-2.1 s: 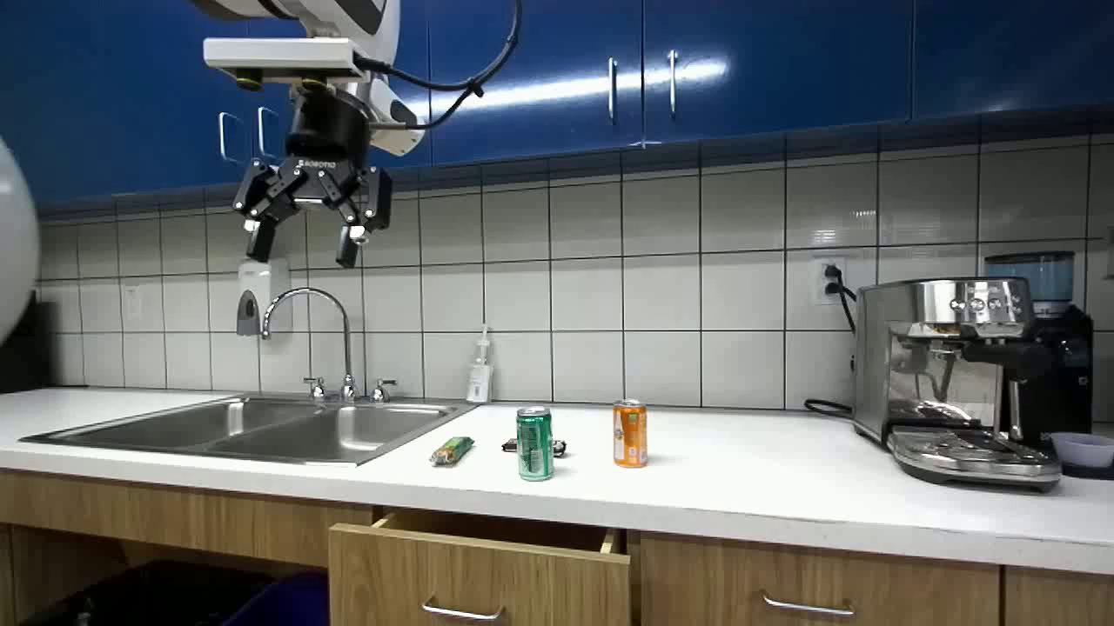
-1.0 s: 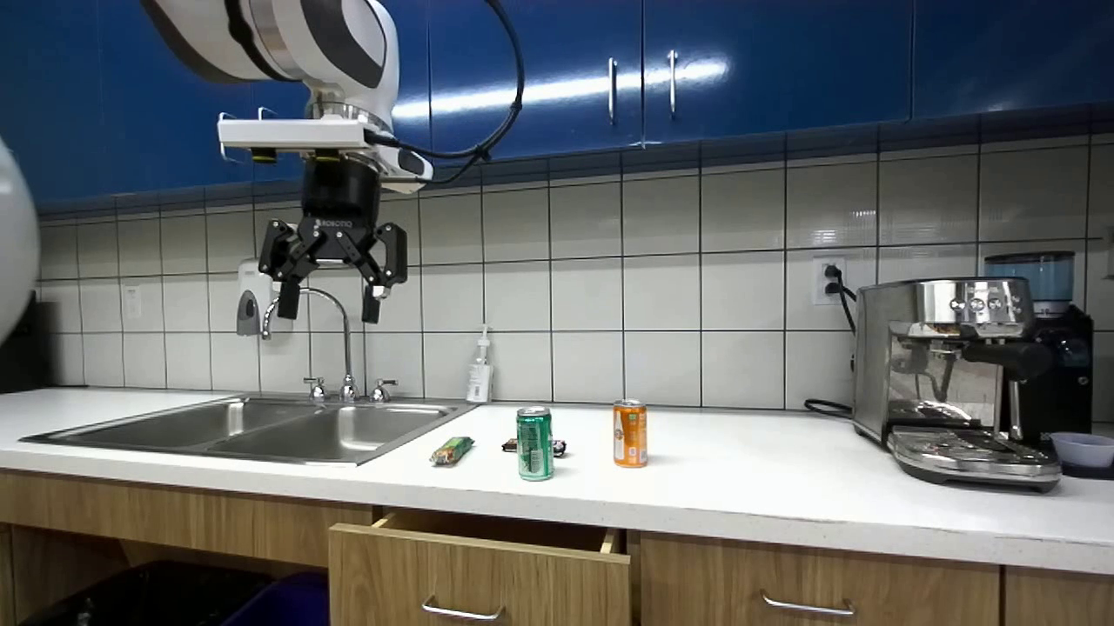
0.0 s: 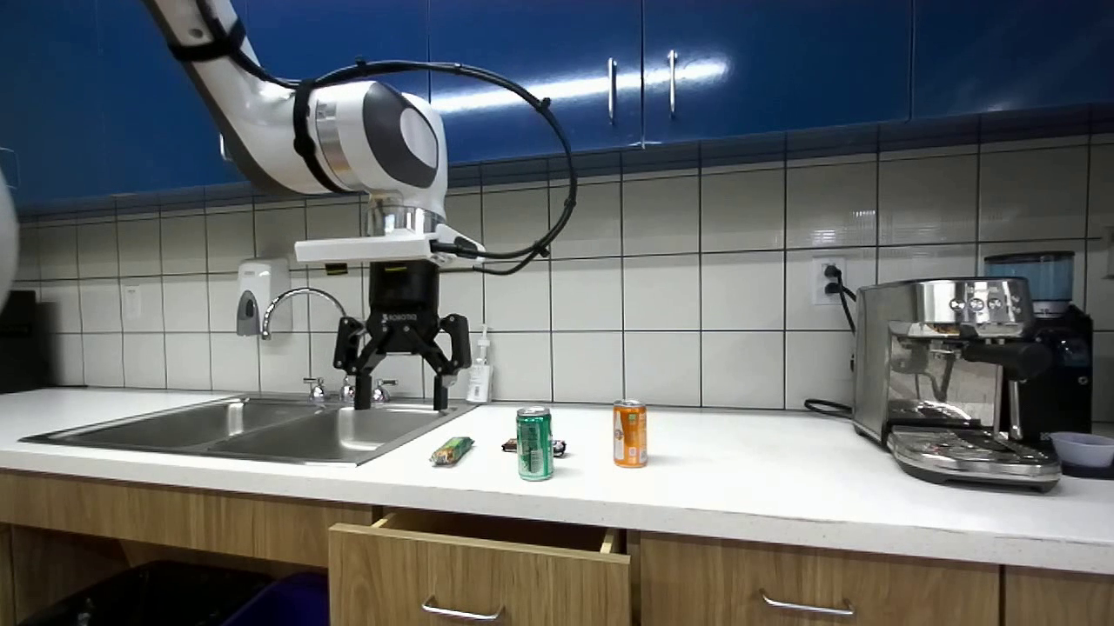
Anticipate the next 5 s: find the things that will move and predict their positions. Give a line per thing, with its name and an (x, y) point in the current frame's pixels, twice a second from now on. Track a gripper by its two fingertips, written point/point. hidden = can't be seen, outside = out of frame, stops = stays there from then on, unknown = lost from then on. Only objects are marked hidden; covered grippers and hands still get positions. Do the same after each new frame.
gripper: (440, 409)/(366, 410) (444, 415)/(370, 415) (444, 423)/(371, 423) (452, 466)/(385, 465) (463, 489)/(400, 488) (470, 503)/(409, 501) (473, 518)/(414, 515) (480, 516)/(423, 513) (478, 515)/(422, 513) (475, 527)/(418, 524) (480, 539)/(424, 535)

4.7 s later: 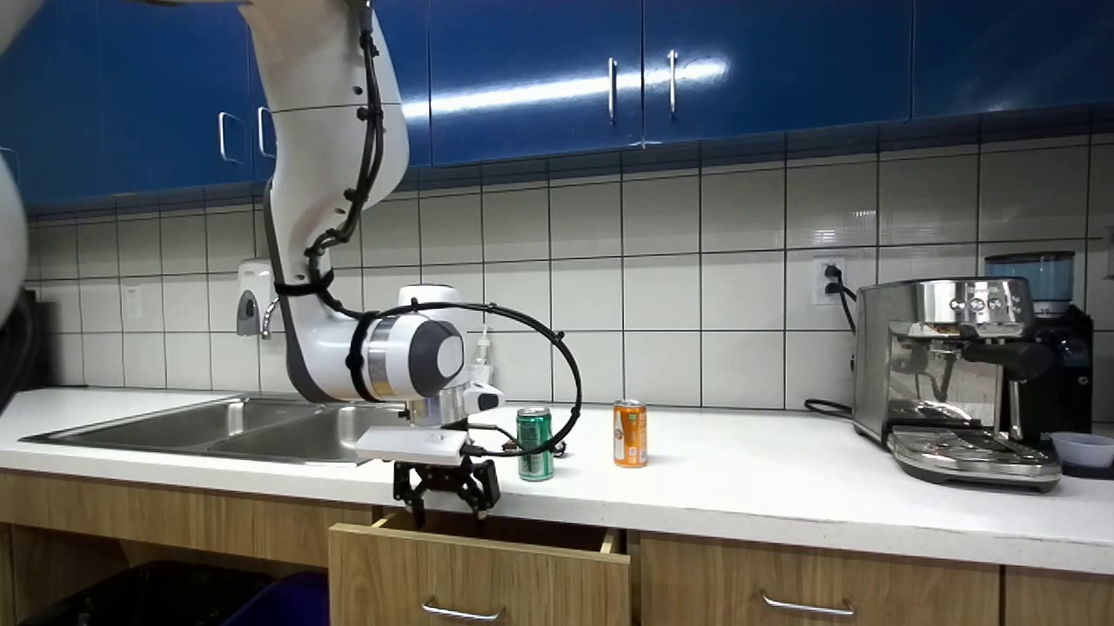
wooden drawer with metal handle: (482, 572) (482, 572) (482, 572) (480, 574) (478, 575) (470, 578) (461, 582) (451, 586) stops
gripper: (477, 531)/(420, 527) (480, 542)/(424, 538) (482, 543)/(427, 538) (480, 545)/(425, 541) (475, 548)/(419, 545) (468, 556)/(411, 552) (454, 572)/(395, 566) (430, 593)/(369, 585) (416, 603)/(354, 594) (412, 585)/(350, 577) (429, 526)/(370, 520)

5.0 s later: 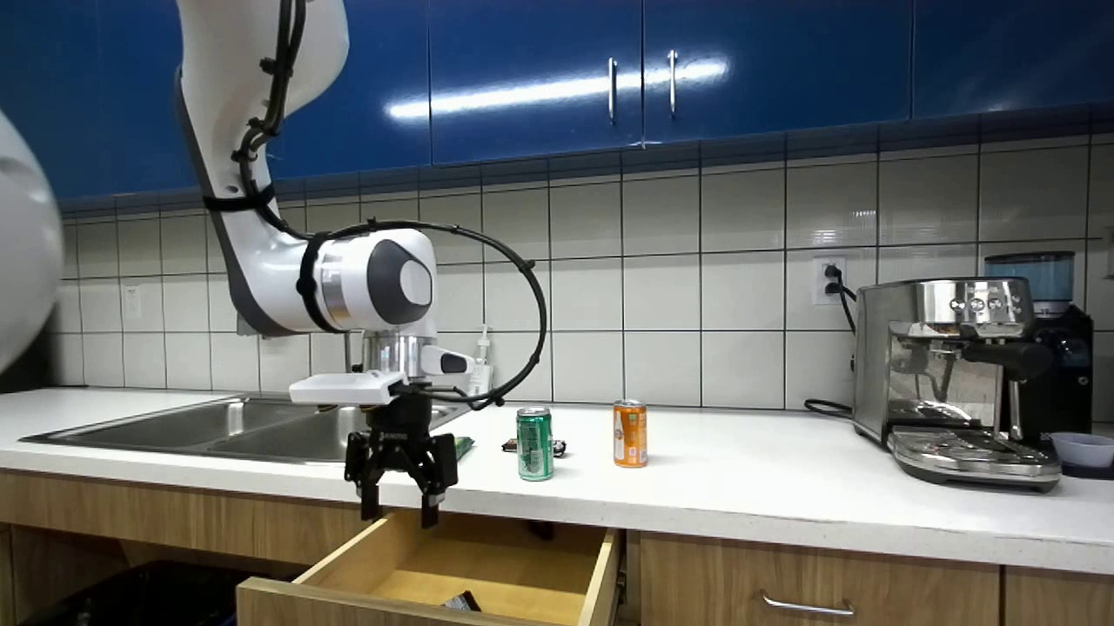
gripper: (429, 526)/(370, 520) (462, 474)/(407, 469) (498, 434)/(447, 429) (517, 418)/(468, 414) (517, 422)/(468, 418) (520, 422)/(472, 417) (528, 424)/(485, 417) (543, 425)/(503, 418) (551, 426)/(512, 420) stops

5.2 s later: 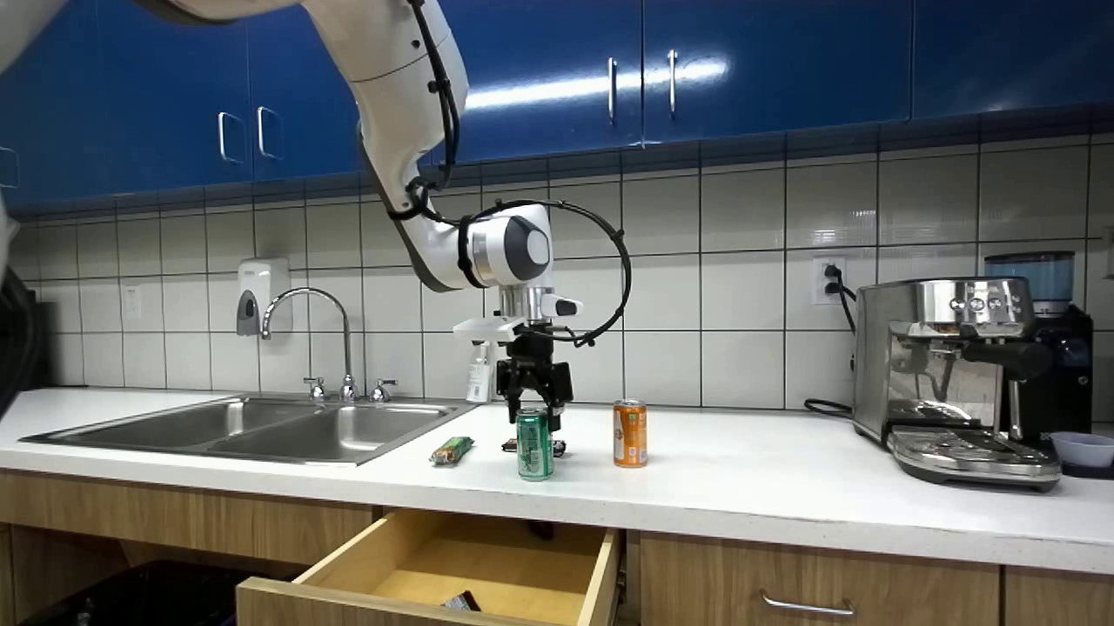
green soda can: (534, 443) (534, 444) (533, 445) (521, 443) (499, 443) (471, 446) (444, 449) (437, 454) (435, 463) (430, 474) (420, 486)
gripper: (555, 431)/(516, 425) (548, 436)/(522, 431) (547, 437)/(521, 432) (539, 435)/(513, 430) (511, 431)/(484, 426) (481, 433)/(453, 429) (461, 438)/(431, 435) (453, 444)/(423, 441) (452, 453)/(421, 449) (448, 461)/(416, 458) (438, 473)/(405, 471)

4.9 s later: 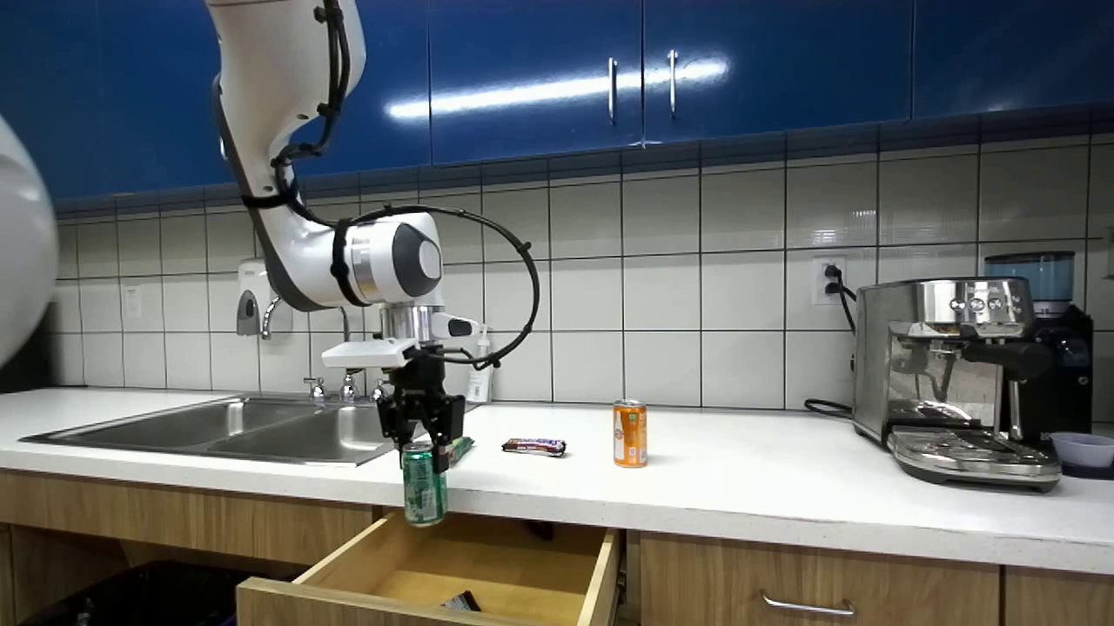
green soda can: (423, 483) (412, 495) (402, 513) (394, 529) (400, 539) (410, 547) (414, 554) (417, 558) stops
gripper: (442, 471)/(409, 468) (430, 482)/(397, 479) (419, 501)/(385, 498) (410, 519)/(375, 516) (417, 530)/(381, 528) (428, 536)/(392, 534) (433, 542)/(397, 540) (433, 549)/(397, 548) (439, 549)/(403, 548) (439, 549)/(403, 547) (452, 540)/(399, 539)

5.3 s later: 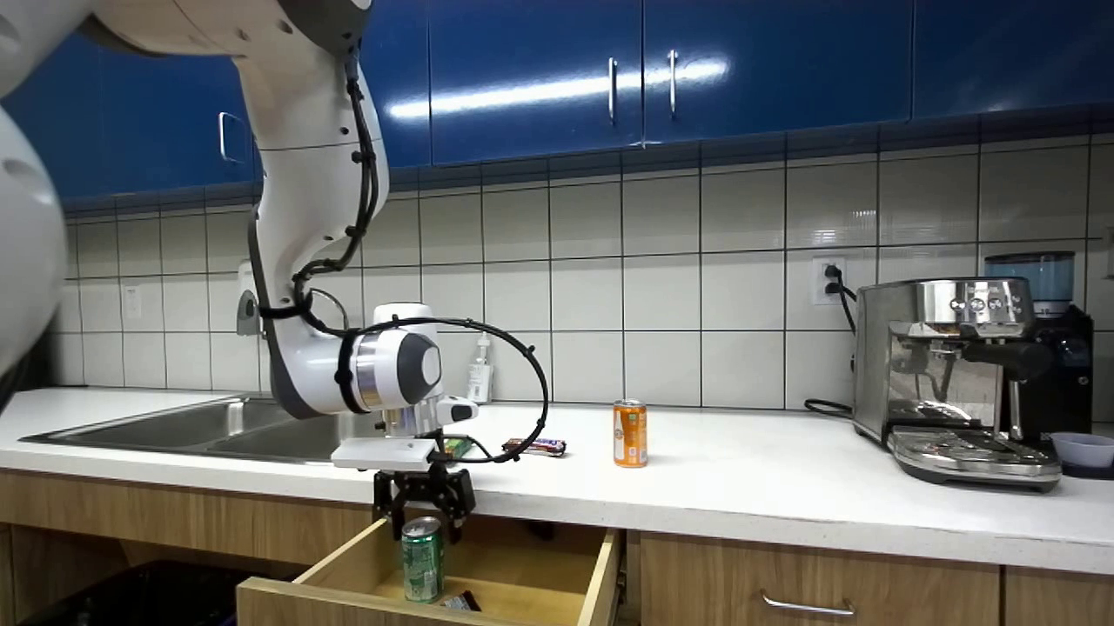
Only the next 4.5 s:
gripper: (454, 540)/(401, 538) (457, 538)/(404, 535) (452, 530)/(400, 525) (447, 514)/(395, 509) (452, 493)/(403, 485) (486, 471)/(443, 460) (518, 451)/(480, 437) (548, 429)/(515, 414) (575, 421)/(546, 405) (596, 422)/(570, 406)

